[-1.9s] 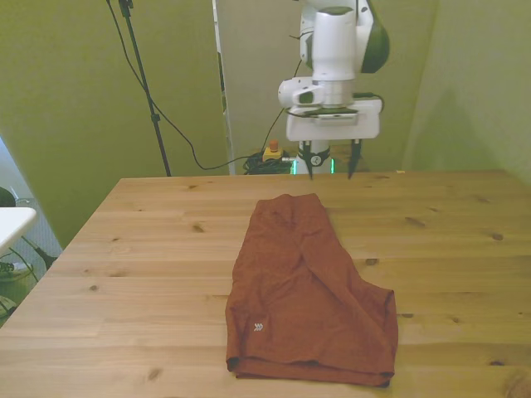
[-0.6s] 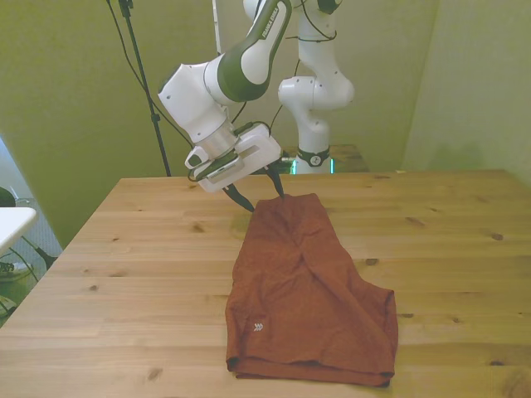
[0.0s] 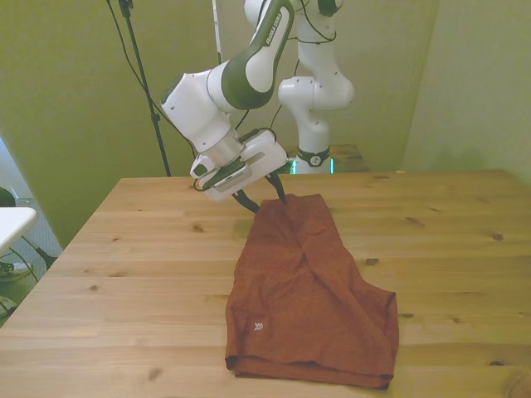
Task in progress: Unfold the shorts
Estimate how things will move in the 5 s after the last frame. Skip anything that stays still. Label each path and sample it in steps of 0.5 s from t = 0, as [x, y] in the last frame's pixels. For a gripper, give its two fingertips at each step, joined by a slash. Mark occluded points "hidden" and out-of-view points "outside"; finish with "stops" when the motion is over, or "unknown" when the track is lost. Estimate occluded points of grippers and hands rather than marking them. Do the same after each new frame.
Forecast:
rust-red shorts: [308, 300] [309, 301] [310, 300] [312, 297] [318, 292] stops
gripper: [261, 213]/[286, 201] [268, 212]/[281, 205] [273, 207]/[275, 206] [313, 182]/[313, 182] [366, 178]/[366, 178] [382, 180]/[391, 175] [354, 205]/[386, 196] [318, 261]/[365, 266] [286, 285]/[323, 306] [288, 287]/[326, 309] [284, 300]/[324, 325]

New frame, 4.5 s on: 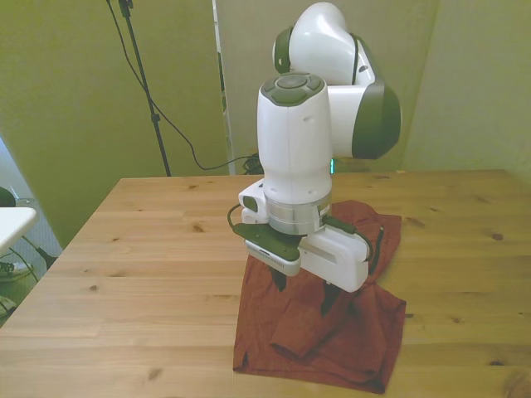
rust-red shorts: [319, 294] [319, 294] [319, 294] [319, 294] [319, 294] [320, 294] [324, 296] [340, 302] [355, 308] [362, 309] [363, 310]
gripper: [288, 287]/[326, 309] [284, 300]/[324, 325] [291, 305]/[332, 329] [293, 305]/[334, 328] [303, 311]/[323, 322] [314, 315]/[318, 317] [348, 314]/[348, 314] [427, 307]/[427, 307] [473, 320]/[473, 320] [491, 323]/[491, 323] [491, 318]/[499, 317]

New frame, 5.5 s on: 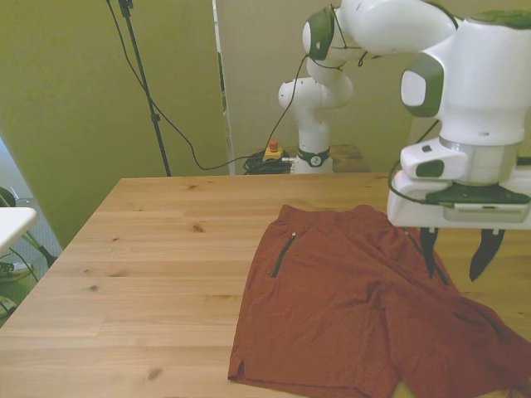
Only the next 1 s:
gripper: [441, 276]/[472, 277] [391, 205]/[435, 207] [350, 165]/[389, 167]

